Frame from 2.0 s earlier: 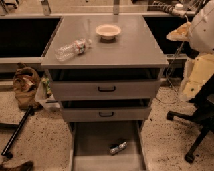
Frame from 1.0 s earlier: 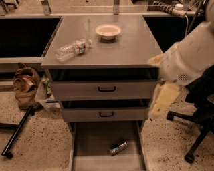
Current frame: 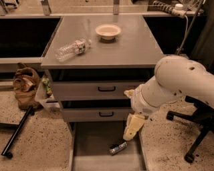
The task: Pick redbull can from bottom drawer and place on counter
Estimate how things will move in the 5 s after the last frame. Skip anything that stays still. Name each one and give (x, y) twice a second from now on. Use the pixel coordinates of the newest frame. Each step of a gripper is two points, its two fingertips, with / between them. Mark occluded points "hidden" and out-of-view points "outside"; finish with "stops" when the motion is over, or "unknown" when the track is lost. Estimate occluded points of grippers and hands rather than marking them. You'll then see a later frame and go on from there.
robot gripper with yellow fingers: (126, 139)/(124, 93) (123, 143)/(124, 101) (121, 149)/(124, 114) (119, 150)/(123, 115) (119, 149)/(122, 116) (116, 146)/(121, 114) (116, 150)/(120, 118) (116, 154)/(121, 124) (116, 158)/(122, 131) stops

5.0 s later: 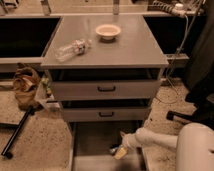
silver and blue Red Bull can: (118, 148) (118, 148) (118, 148) (118, 148) (118, 148) (118, 148) (118, 148) (118, 151) (120, 149) (122, 148) (125, 150)
robot gripper with yellow fingers: (116, 158)/(121, 132) (116, 157)/(120, 132) (116, 156)/(119, 132) (115, 156)/(118, 133) (115, 157)/(118, 134) (117, 159)/(119, 137) (117, 158)/(117, 139) (116, 154)/(116, 143) (117, 149)/(117, 143) (119, 145)/(120, 142) (124, 144)/(124, 142)

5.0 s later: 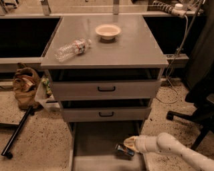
silver and blue Red Bull can: (125, 150) (122, 159) (121, 158) (121, 159) stops
robot gripper with yellow fingers: (124, 144)/(124, 142) (123, 147)/(123, 145) (123, 149)/(123, 146) (122, 149)/(123, 146) (123, 153)/(124, 143) (123, 159)/(126, 138) (123, 166)/(128, 134) (122, 165)/(129, 135) (122, 165)/(130, 137) (122, 166)/(129, 138) (121, 167)/(128, 140)

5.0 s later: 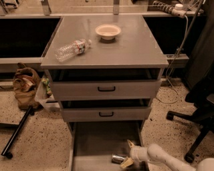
silver and blue Red Bull can: (121, 160) (121, 159) (121, 159) (121, 159) (121, 159) (121, 158) (122, 156) (124, 154) (126, 153) (125, 146) (126, 145)
robot gripper with yellow fingers: (121, 167)/(128, 140) (120, 167)/(126, 140) (118, 168)/(126, 142) (118, 169)/(126, 143) (117, 170)/(127, 144) (117, 164)/(124, 147) (118, 160)/(121, 151) (121, 158)/(124, 149) (123, 157)/(126, 148) (122, 151)/(124, 141) (123, 150)/(125, 140)

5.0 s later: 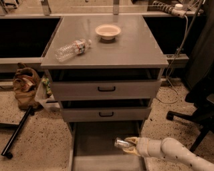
silver and blue Red Bull can: (126, 145) (125, 135) (121, 116) (115, 102) (115, 100) (112, 71) (105, 40) (102, 18) (106, 15) (112, 24) (117, 37)
robot gripper with yellow fingers: (123, 150)/(125, 140) (122, 139)/(124, 128) (118, 122)/(120, 110) (112, 107)/(113, 95) (111, 105)/(112, 93) (109, 78)/(109, 62) (104, 47)/(97, 29) (99, 25)/(98, 8) (102, 21)/(103, 5) (107, 29)/(110, 14) (112, 41)/(114, 29)

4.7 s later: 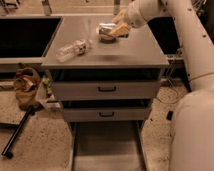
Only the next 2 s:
silver and blue Red Bull can: (114, 30) (118, 41) (119, 47) (118, 49) (118, 49)
robot gripper with yellow fingers: (110, 34)/(112, 21) (113, 44)/(116, 33) (115, 50)/(116, 40) (114, 52)/(116, 43) (114, 52)/(116, 43)

